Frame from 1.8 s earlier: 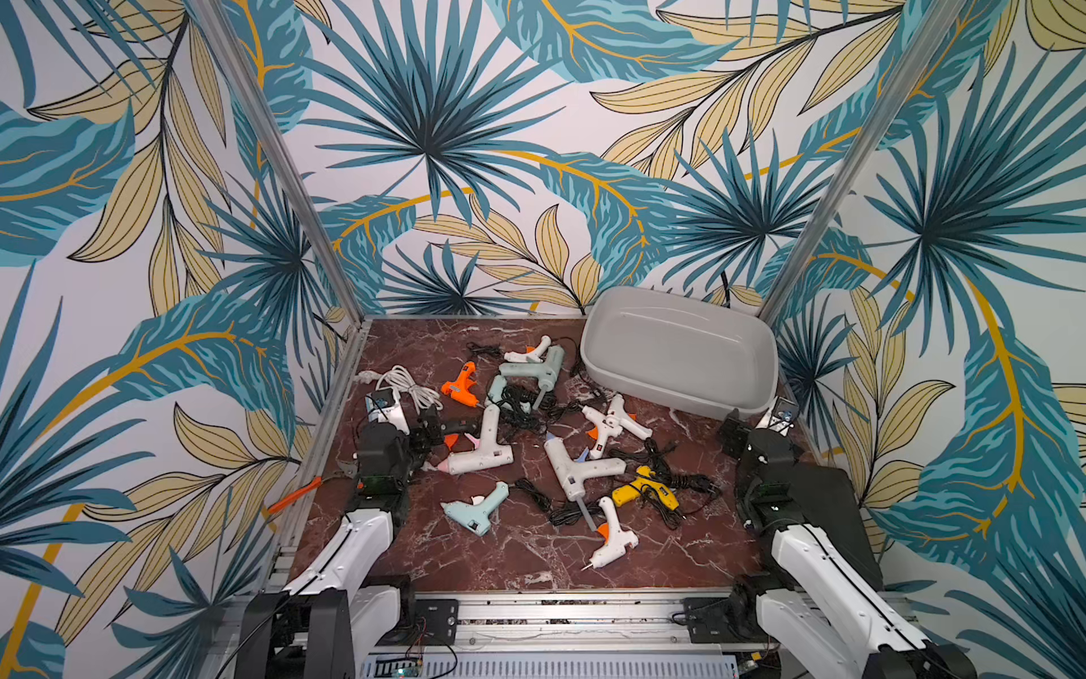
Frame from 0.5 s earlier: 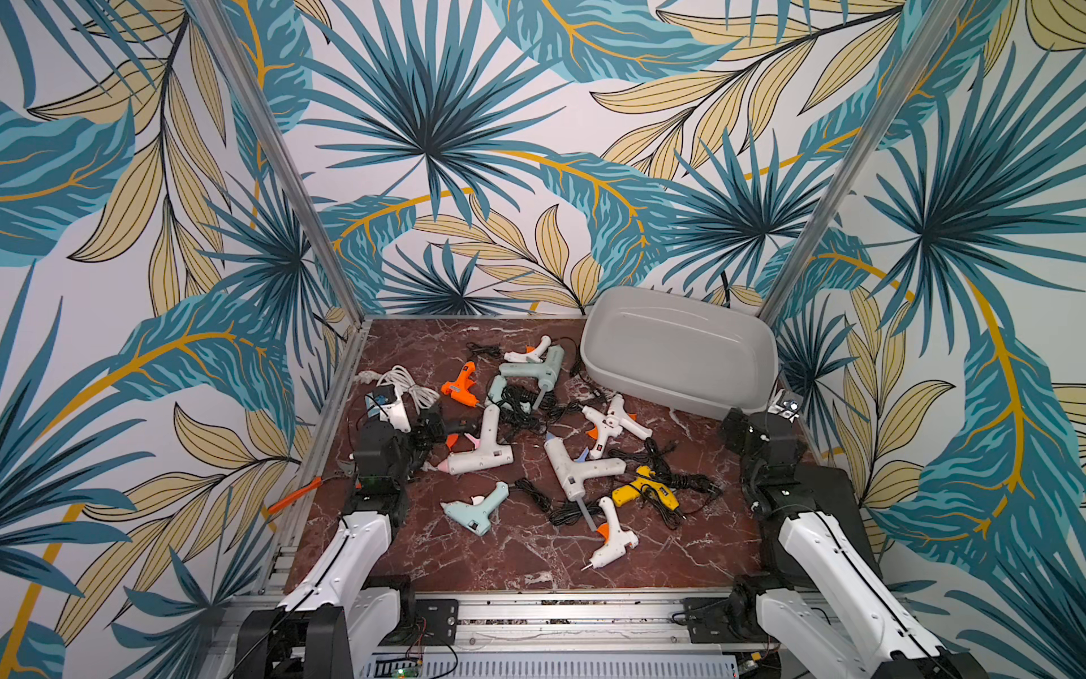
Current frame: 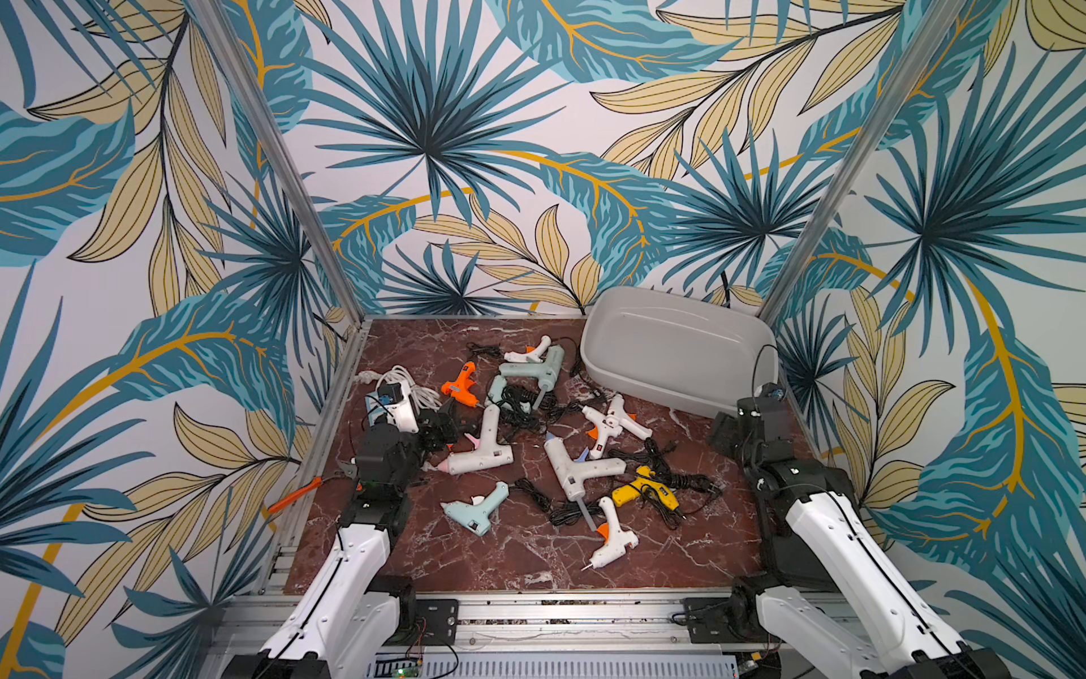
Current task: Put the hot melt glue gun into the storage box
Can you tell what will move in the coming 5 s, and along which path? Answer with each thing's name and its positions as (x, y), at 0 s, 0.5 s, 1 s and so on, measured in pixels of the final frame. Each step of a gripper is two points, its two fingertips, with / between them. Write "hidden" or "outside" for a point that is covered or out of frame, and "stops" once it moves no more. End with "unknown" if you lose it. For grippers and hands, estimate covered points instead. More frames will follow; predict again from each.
small white glue gun with orange trigger: (613, 536) (613, 536) (613, 536) (613, 536) (614, 538) (612, 537) (615, 519) (617, 486) (612, 449) (594, 414) (578, 394)
robot's left gripper: (410, 404)/(453, 400) (411, 410)/(452, 402) (411, 413)/(451, 402) (410, 415)/(449, 404) (410, 417)/(449, 404) (410, 417)/(449, 405) (410, 411)/(448, 397) (418, 402)/(454, 389) (449, 392)/(480, 387) (478, 396)/(503, 395) (542, 400)/(563, 422)
robot's right gripper: (716, 422)/(751, 438) (656, 461)/(682, 468) (620, 492)/(642, 493) (599, 505)/(620, 505) (602, 513)/(621, 514) (605, 512)/(615, 513) (613, 495)/(623, 494) (618, 460)/(630, 458) (621, 418)/(633, 417) (603, 387)/(614, 387) (581, 373)/(591, 373)

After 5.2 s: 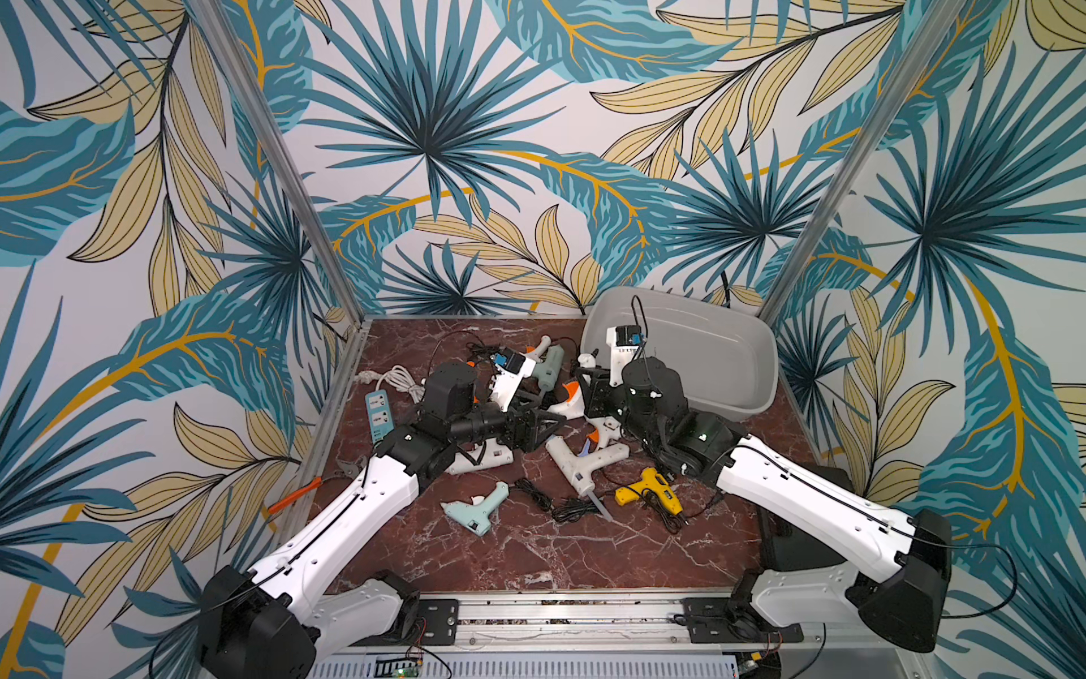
small white glue gun with orange trigger: (575, 390) (572, 389) (572, 387) (553, 376) (555, 384) (550, 387) (548, 388) (548, 385) (548, 385) (551, 383) (565, 375)
robot's left gripper: (542, 401)/(565, 421) (557, 407)/(571, 420) (560, 403)/(567, 409) (539, 391)/(547, 399) (542, 388)/(549, 397) (540, 384)/(547, 393) (540, 385)/(548, 394) (540, 381)/(548, 390) (539, 383)/(547, 392) (540, 382)/(548, 390) (530, 367)/(561, 399)
robot's right gripper: (578, 372)/(588, 371) (575, 368)/(585, 368) (575, 367)/(585, 367) (608, 360)/(639, 366) (579, 359)/(614, 368) (571, 363)/(599, 372) (567, 358)/(591, 371) (567, 353)/(588, 367) (569, 353)/(588, 365) stops

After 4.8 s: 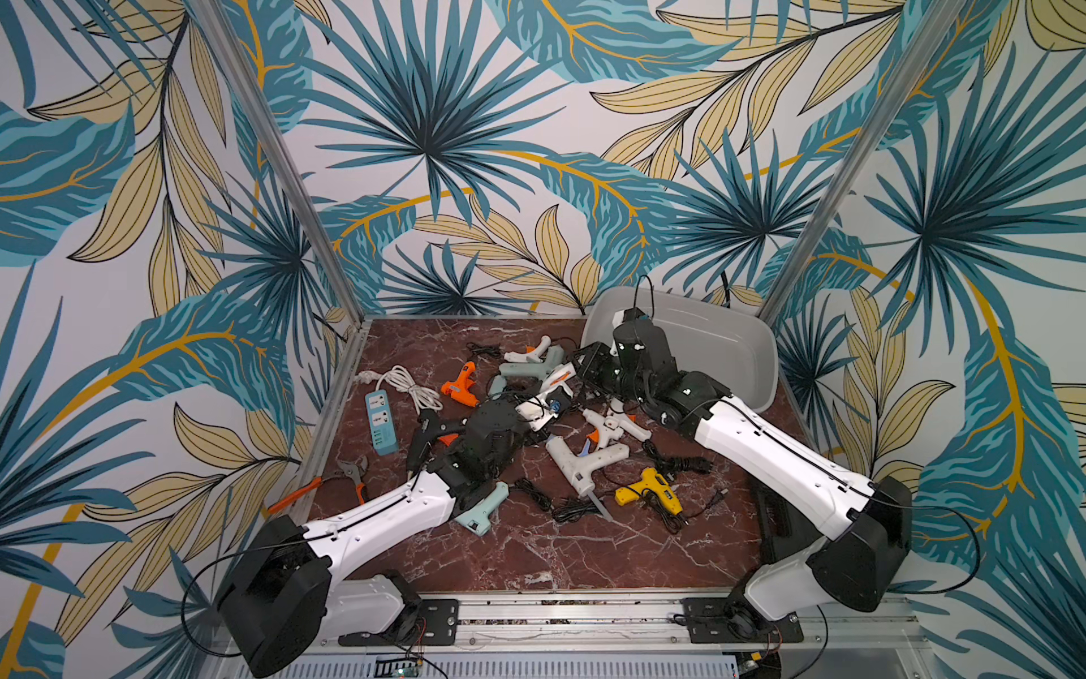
small white glue gun with orange trigger: (555, 382) (577, 367) (626, 306) (627, 310) (627, 317) (621, 332) (621, 346) stops
robot's left gripper: (541, 383)/(548, 392) (526, 363)/(565, 401) (517, 368)/(560, 405) (490, 366)/(536, 389) (484, 369)/(531, 390) (485, 370)/(531, 391) (484, 368)/(531, 389) (485, 371)/(531, 391) (457, 389)/(503, 391) (423, 429)/(460, 410) (397, 452)/(430, 423)
robot's right gripper: (573, 355)/(582, 361) (593, 342)/(603, 348) (647, 280)/(657, 283) (637, 284)/(646, 287) (641, 294)/(645, 298) (633, 306)/(638, 311) (627, 327)/(636, 334) (642, 334)/(659, 346) (646, 356)/(668, 363) (570, 415)/(594, 411) (505, 470)/(531, 458)

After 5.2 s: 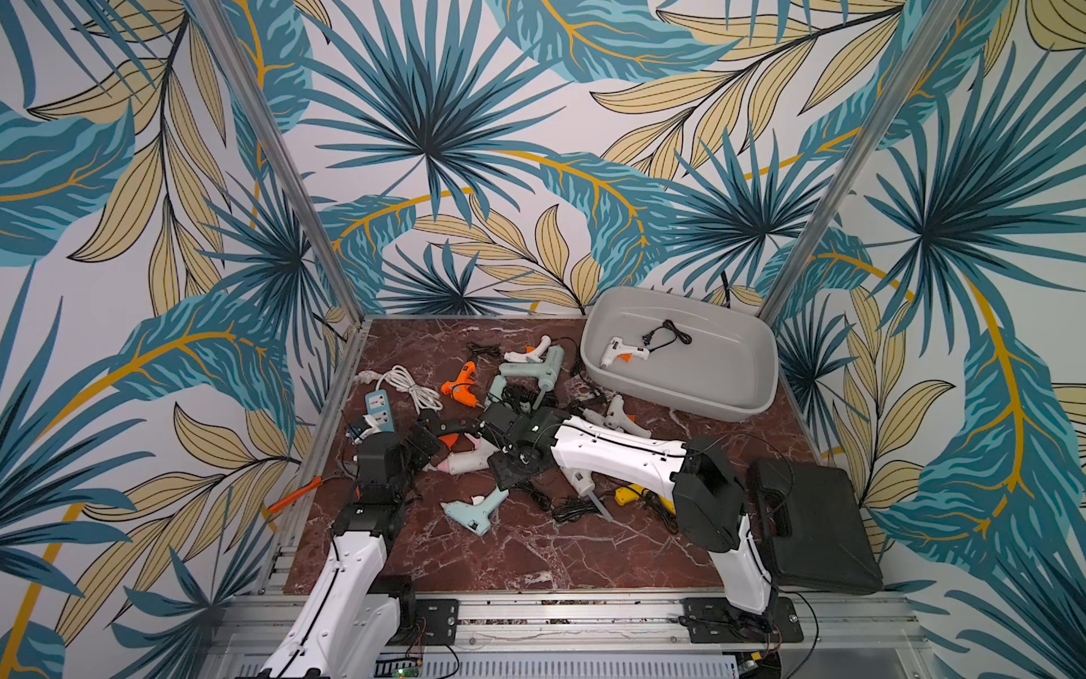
large white glue gun: (580, 465) (580, 465) (580, 465) (580, 465) (579, 466) (580, 445) (580, 420) (576, 404) (570, 397) stops
robot's left gripper: (394, 454)/(426, 425) (398, 455)/(430, 427) (401, 456)/(432, 428) (402, 455)/(433, 427) (402, 455)/(433, 427) (407, 448)/(439, 423) (474, 411)/(501, 414) (538, 412)/(562, 432) (554, 406)/(573, 422) (560, 406)/(574, 417) (560, 402)/(572, 410)
robot's right gripper: (499, 476)/(527, 464) (532, 455)/(561, 445) (549, 448)/(578, 437) (547, 459)/(571, 447) (548, 459)/(564, 450) (545, 424)/(564, 417) (553, 386)/(573, 383) (550, 372)/(570, 371) (545, 368)/(565, 368) stops

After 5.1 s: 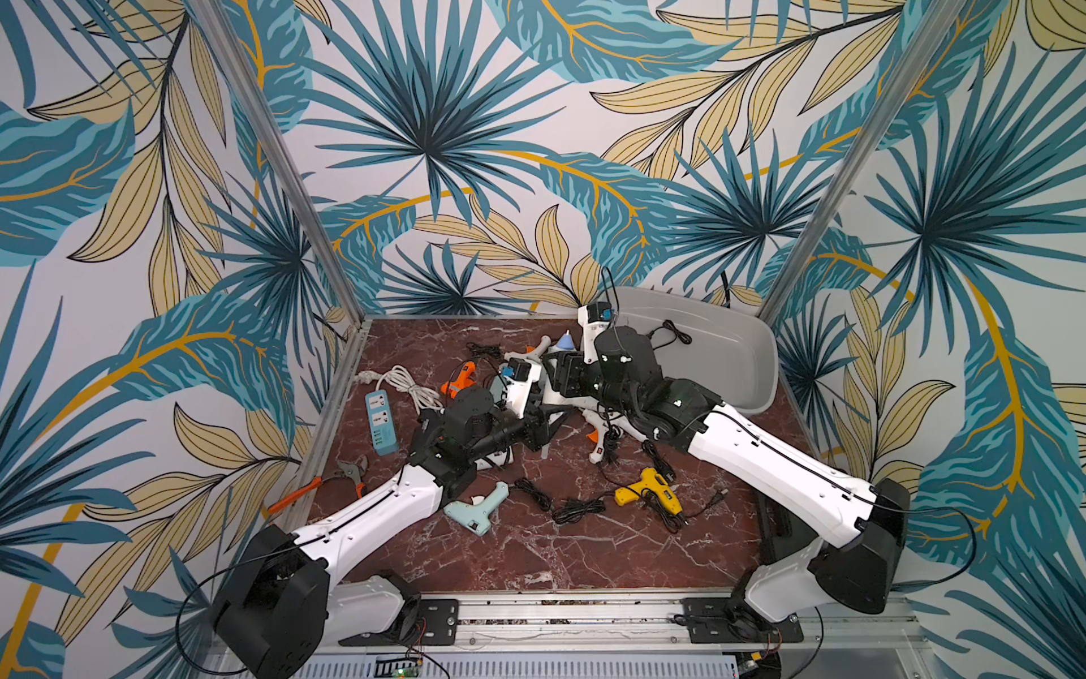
large white glue gun: (565, 390) (562, 387) (560, 383) (562, 377) (603, 327) (639, 276) (637, 285) (643, 311) (645, 332) (648, 344) (654, 355)
robot's left gripper: (560, 401)/(572, 409) (553, 392)/(567, 402) (548, 386)/(564, 397) (551, 384)/(567, 396) (520, 357)/(566, 388) (510, 365)/(557, 394) (499, 373)/(546, 396) (495, 377)/(542, 397) (493, 377)/(540, 397) (492, 374)/(540, 394) (483, 375)/(531, 393)
robot's right gripper: (544, 358)/(568, 358) (562, 345)/(596, 350) (555, 346)/(580, 353) (557, 343)/(572, 347) (594, 302)/(612, 308) (662, 211)/(679, 219) (630, 253)/(645, 258) (651, 285)/(663, 293) (648, 309)/(657, 319) (647, 332)/(660, 347) (658, 331)/(679, 353)

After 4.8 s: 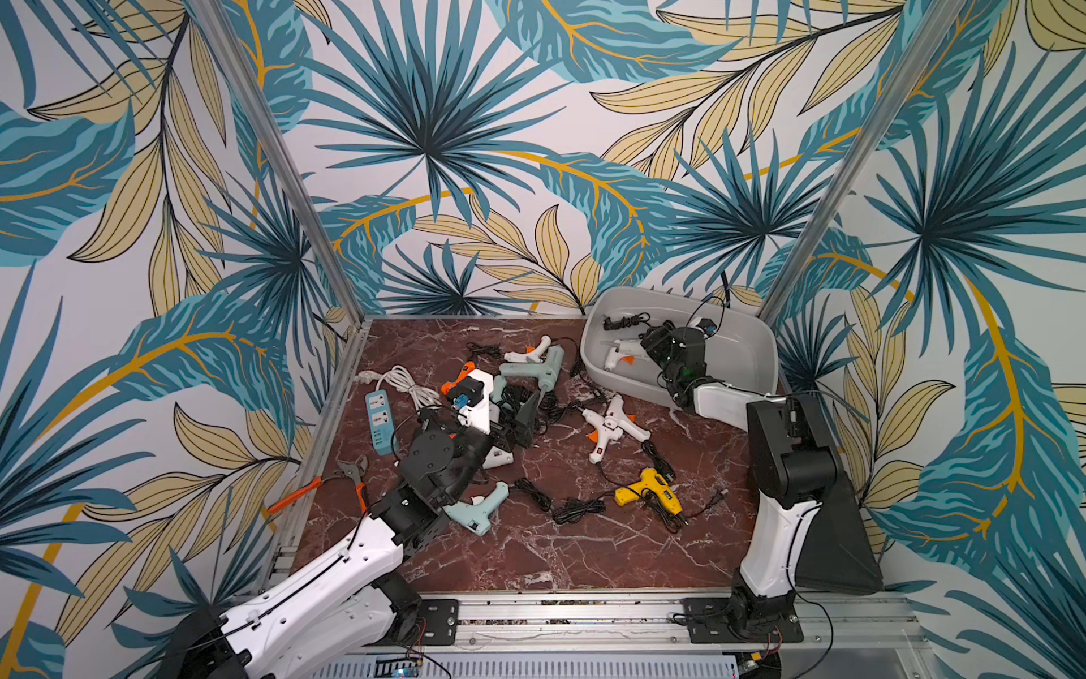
large white glue gun: (650, 351) (660, 360) (670, 368) (670, 368) (670, 368) hidden hidden hidden hidden hidden hidden
small white glue gun with orange trigger: (623, 421) (623, 421) (623, 421) (623, 421) (623, 421) (619, 421) (609, 428) (608, 428) (595, 409) (588, 388) (589, 373)
robot's left gripper: (490, 373)/(537, 393) (480, 379)/(528, 394) (476, 380)/(524, 394) (465, 388)/(513, 394) (476, 400)/(521, 404) (476, 398)/(521, 401) (475, 397)/(520, 400) (476, 397)/(520, 399) (475, 395)/(520, 397) (476, 393)/(520, 395) (485, 386)/(528, 388)
robot's right gripper: (651, 329)/(669, 350) (665, 347)/(691, 369) (672, 348)/(700, 363) (653, 367)/(677, 373) (629, 421)/(652, 421) (615, 429)/(636, 427) (604, 435)/(621, 432) (603, 438)/(619, 434) (602, 426)/(609, 423) (590, 411)/(596, 405) (604, 367)/(612, 363)

